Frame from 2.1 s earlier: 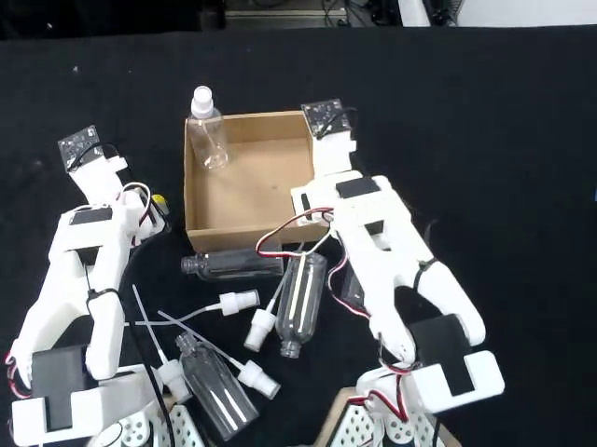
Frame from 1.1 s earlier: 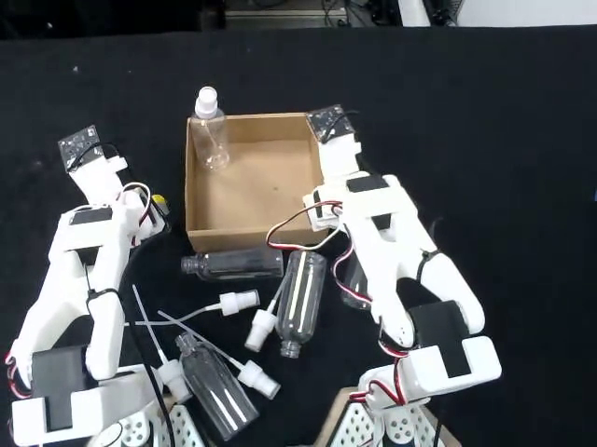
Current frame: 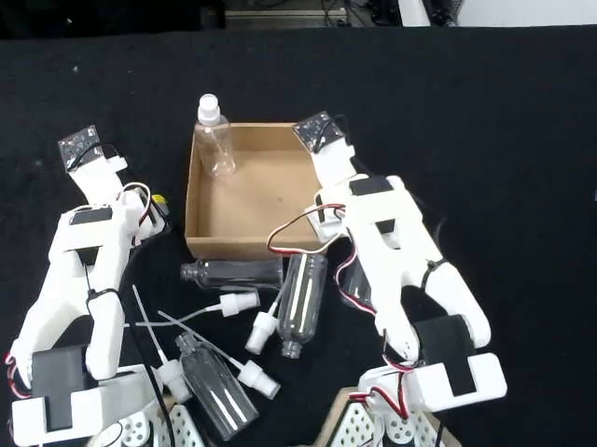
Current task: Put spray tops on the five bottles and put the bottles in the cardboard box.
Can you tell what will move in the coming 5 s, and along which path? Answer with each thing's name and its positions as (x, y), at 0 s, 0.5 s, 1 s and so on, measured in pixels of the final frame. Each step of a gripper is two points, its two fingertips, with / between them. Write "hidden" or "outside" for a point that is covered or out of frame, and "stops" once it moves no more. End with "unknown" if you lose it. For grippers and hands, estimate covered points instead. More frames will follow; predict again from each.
cardboard box: (258, 191) (260, 197) (262, 203) stops
clear bottle with white spray top: (214, 137) (214, 144) (214, 152) stops
clear plastic bottle: (362, 264) (363, 265) (363, 265) (366, 265) (367, 265) (368, 265) (368, 266) (371, 273) (376, 284) (376, 287) (377, 291)
clear plastic bottle: (233, 275) (233, 282) (232, 289) stops
clear plastic bottle: (301, 304) (303, 310) (304, 317) stops
white spray top with tube: (203, 310) (204, 316) (204, 322) stops
right gripper: (326, 207)/(337, 203) (328, 213)/(340, 208) (329, 219)/(343, 214) (347, 208)/(370, 201) (378, 213)/(412, 212) (366, 237)/(403, 238) (356, 252)/(395, 251) (355, 269)/(393, 261) (366, 272)/(404, 257) (363, 267)/(402, 253) (356, 280)/(395, 268)

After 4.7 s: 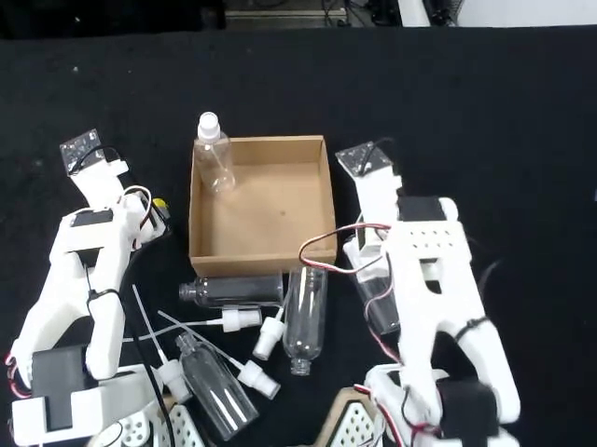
clear plastic bottle: (375, 288) (378, 292) (436, 282) (504, 304) (511, 294) (508, 300) (510, 304) (509, 307) (510, 314) (517, 327) (525, 324)
right gripper: (356, 271)/(396, 257) (356, 287)/(395, 275) (415, 281)/(452, 264) (484, 305)/(518, 284) (494, 298)/(527, 275) (485, 302)/(519, 278) (488, 303)/(522, 279) (489, 302)/(522, 278) (486, 312)/(520, 288) (498, 332)/(530, 305) (505, 330)/(537, 304)

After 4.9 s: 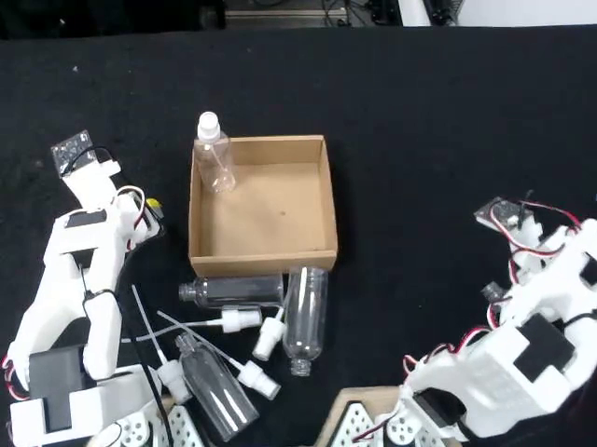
clear plastic bottle: (525, 324) (523, 326) (501, 306) (473, 281) (448, 263) (431, 274) (413, 286) (403, 292) stops
white spray top with tube: (163, 354) (163, 354) (163, 354) (163, 354) (163, 354) (162, 354) (162, 355) (161, 355) (161, 355) (152, 353) (128, 348)
left gripper: (149, 205)/(160, 204) (149, 205)/(160, 204) (141, 205)/(151, 205) (130, 206)/(141, 206) (121, 213)/(132, 214) (117, 246)/(128, 249) (114, 280)/(124, 284) (109, 299)/(122, 307) (129, 298)/(146, 306) (128, 290)/(140, 288) (101, 292)/(111, 290)
right gripper: (506, 330)/(537, 304) (504, 332)/(536, 306) (480, 306)/(516, 287) (451, 274)/(493, 263) (425, 250)/(470, 246) (407, 260)/(452, 255) (390, 271)/(434, 264) (380, 277)/(424, 270) stops

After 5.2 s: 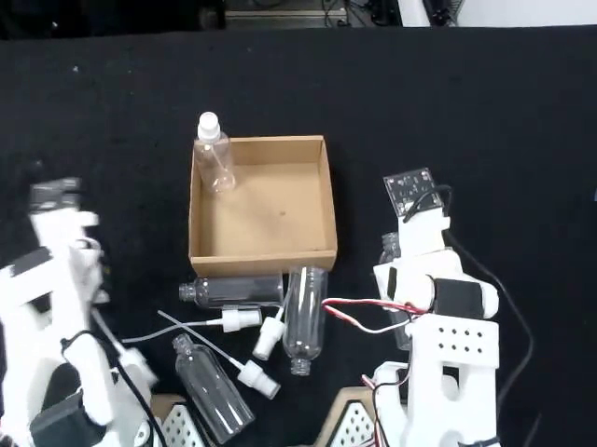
left gripper: (90, 292)/(99, 291) (17, 326)/(26, 328) (18, 334)/(27, 337) (18, 343)/(28, 346) (19, 346)/(30, 351) (19, 345)/(33, 352) (26, 343)/(42, 353) (36, 341)/(54, 355) (44, 342)/(64, 358) (39, 345)/(60, 361) (55, 330)/(77, 346)

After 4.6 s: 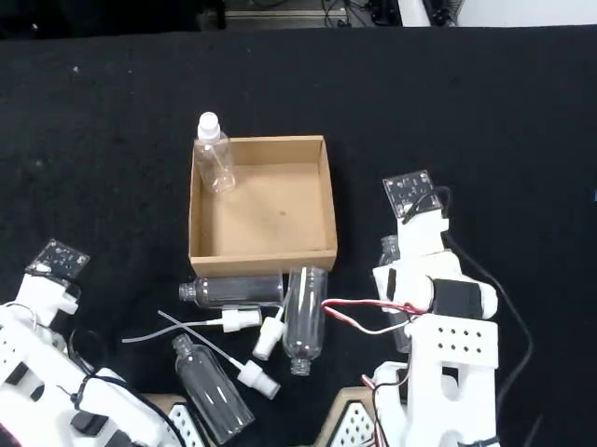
clear plastic bottle: (402, 295) (402, 295) (402, 295) (402, 295) (402, 295) (402, 295) (402, 295) (402, 295) (402, 295) (405, 285) (377, 223)
white spray top with tube: hidden hidden hidden hidden hidden (63, 352) (62, 352) (59, 351) (61, 353) (63, 352) (20, 256)
left gripper: (39, 345)/(60, 361) (57, 328)/(79, 344) (43, 330)/(65, 345) (33, 337)/(56, 353) (63, 323)/(90, 342) (72, 323)/(99, 346) (72, 328)/(95, 350) (67, 329)/(82, 348) (68, 331)/(81, 349) (71, 332)/(85, 350) (19, 239)/(37, 243)
right gripper: (379, 280)/(423, 273) (379, 280)/(423, 273) (379, 280)/(423, 273) (379, 280)/(423, 273) (379, 280)/(423, 273) (379, 280)/(423, 273) (379, 280)/(423, 273) (379, 280)/(423, 273) (379, 280)/(423, 273) (380, 269)/(426, 262) (347, 213)/(397, 202)

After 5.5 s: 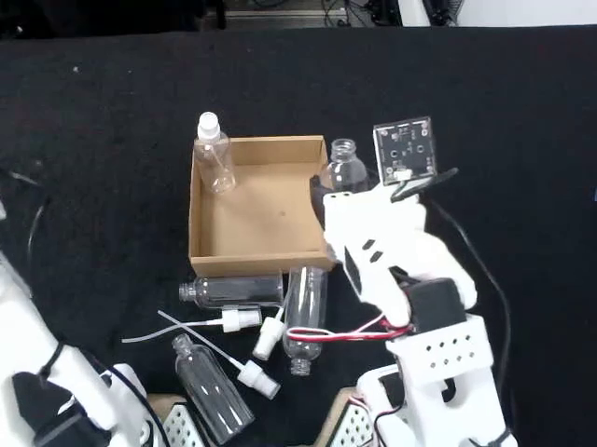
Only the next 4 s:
clear plastic bottle: (347, 192) (323, 202) (304, 210) (303, 210) (303, 210) (303, 210) (303, 210) (303, 210) (320, 176)
white spray top with tube: hidden hidden (147, 62) (260, 69) (273, 76) (282, 74) (296, 105) (298, 161) (323, 137)
left gripper: outside outside (117, 25)/(158, 18) (235, 24)/(278, 26) (256, 41)/(293, 45) (264, 37)/(302, 42) (283, 73)/(318, 80) (236, 98)/(295, 107) (110, 132)/(150, 138)
right gripper: (313, 178)/(368, 170) (290, 188)/(341, 175) (271, 195)/(319, 179) (270, 195)/(318, 178) (270, 195)/(318, 178) (270, 195)/(318, 178) (270, 195)/(318, 178) (270, 195)/(318, 178) (288, 151)/(344, 140)

